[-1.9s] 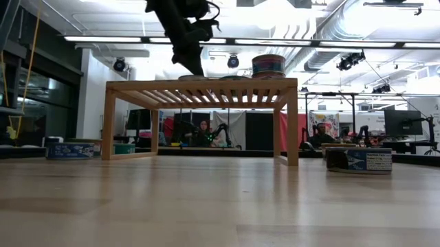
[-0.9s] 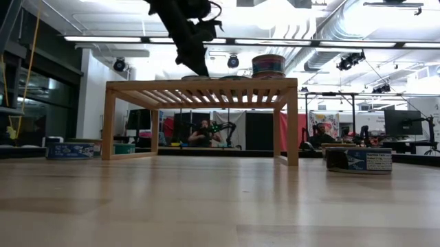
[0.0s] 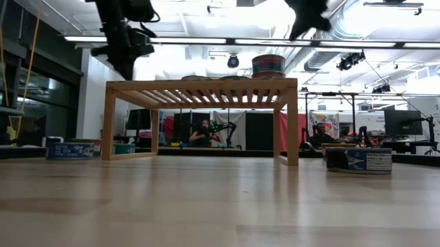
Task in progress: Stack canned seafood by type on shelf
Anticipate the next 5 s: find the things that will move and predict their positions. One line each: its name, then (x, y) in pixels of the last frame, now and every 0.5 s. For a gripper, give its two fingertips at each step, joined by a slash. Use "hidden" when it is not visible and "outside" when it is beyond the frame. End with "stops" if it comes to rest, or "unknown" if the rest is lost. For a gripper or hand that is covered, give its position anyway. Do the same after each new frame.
robot's left gripper: (131, 80)/(131, 80) (120, 81)/(120, 81) (125, 81)/(125, 81) (125, 81)/(125, 81) (125, 81)/(125, 81) (135, 32)/(135, 32) (133, 17)/(133, 17) outside outside outside outside
robot's right gripper: (290, 42)/(290, 42) (322, 62)/(322, 62) (293, 87)/(293, 87) (291, 89)/(291, 89) (290, 91)/(290, 91) (311, 56)/(311, 56) (318, 31)/(318, 31) (357, 38)/(357, 38) (338, 1)/(338, 1) outside outside

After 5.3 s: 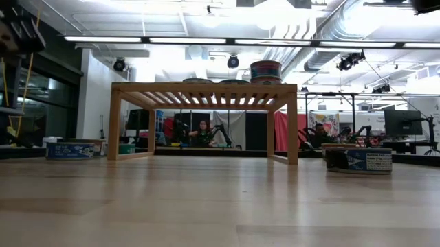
robot's left gripper: outside outside outside outside outside outside outside outside outside outside (102, 50)/(102, 50)
robot's right gripper: outside (424, 38)/(424, 38) outside outside outside outside outside outside outside outside (355, 46)/(355, 46)

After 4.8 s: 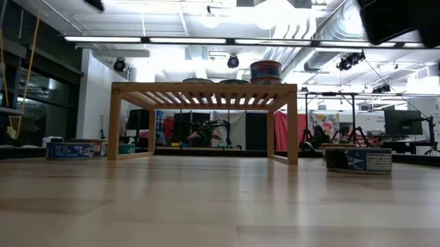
green can: (122, 149) (122, 149) (122, 149) (122, 149) (123, 149) (111, 149) (86, 151) (82, 151) hidden hidden hidden
pink and blue can: (87, 148) (87, 148) (87, 148) (87, 148) (86, 148) (72, 148) (44, 148) (28, 148) (15, 148) stops
robot's left gripper: (106, 11)/(106, 11) (112, 87)/(112, 87) (120, 107)/(120, 107) (120, 127)/(120, 127) (124, 144)/(124, 144) (104, 147)/(104, 147) (76, 147)/(76, 147) (63, 147)/(63, 147) (57, 137)/(57, 137) (58, 132)/(58, 132) (56, 144)/(56, 144)
robot's right gripper: (420, 34)/(420, 34) (348, 37)/(348, 37) (373, 26)/(373, 26) (331, 48)/(331, 48) (312, 58)/(312, 58) (312, 57)/(312, 57) (312, 57)/(312, 57) (326, 46)/(326, 46) (324, 49)/(324, 49) (314, 58)/(314, 58) (333, 48)/(333, 48)

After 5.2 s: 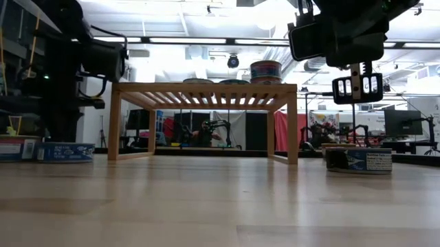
green can: hidden hidden (66, 155) (74, 155) (74, 155) (74, 155) (48, 157) (19, 150) (173, 133) (353, 132) (422, 133)
blue can with barcode: (66, 152) (89, 154) (112, 156) (127, 157) stops
pink and blue can: (12, 148) (8, 148) (4, 148) (3, 148) (3, 148) (3, 148) (3, 148) (3, 148) hidden (3, 148) (3, 148)
robot's left gripper: (54, 144)/(54, 144) (43, 145)/(44, 144) (75, 142)/(75, 142) (93, 150)/(93, 150) (134, 38)/(134, 38) (87, 121)/(87, 121) (51, 144)/(51, 144) outside (123, 148)/(123, 148) (156, 67)/(156, 67) outside
robot's right gripper: (340, 44)/(340, 44) (340, 44)/(340, 44) (388, 17)/(388, 17) outside outside outside outside outside outside outside outside/(427, 30)

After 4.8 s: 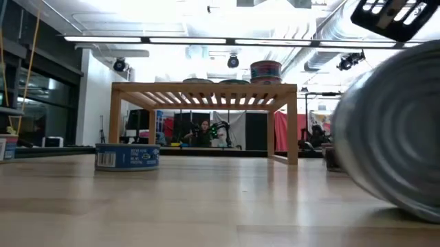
green can: (411, 132) (437, 134) hidden hidden hidden (411, 17) (298, 4) (217, 14) (226, 50) (228, 61) (230, 71)
robot's left gripper: outside outside outside outside outside outside outside (145, 10)/(145, 10) (177, 14)/(177, 14) (173, 9)/(173, 9) (173, 10)/(173, 10)
robot's right gripper: outside outside outside outside outside outside outside (222, 10)/(225, 14) (230, 59)/(233, 56) (238, 69)/(240, 66) (238, 73)/(240, 65)

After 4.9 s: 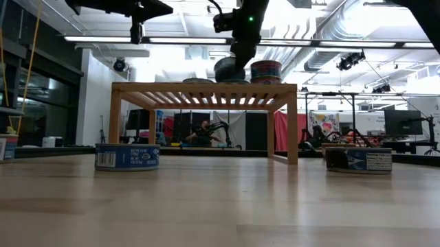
blue can with nutrition label: (359, 161) (359, 161) (359, 161) (359, 161) (359, 161) (359, 161) (351, 161) (284, 165) (259, 167) (256, 167) (244, 151)
robot's left gripper: (173, 10)/(173, 10) (173, 13)/(173, 13) (167, 15)/(167, 15) (157, 23)/(157, 23) (187, 50)/(187, 50) (243, 69)/(243, 69) (287, 99)/(287, 99) (219, 147)/(219, 147) (203, 119)/(203, 119) (219, 129)/(219, 129) (211, 154)/(211, 154)
robot's right gripper: (238, 72)/(240, 65) (239, 73)/(242, 66) (229, 63)/(233, 63) (317, 79)/(312, 89) (372, 105)/(372, 105) (359, 134)/(359, 134) (359, 150)/(359, 150) (295, 143)/(295, 143) (331, 120)/(331, 120) (316, 163)/(316, 163) (294, 155)/(294, 155)

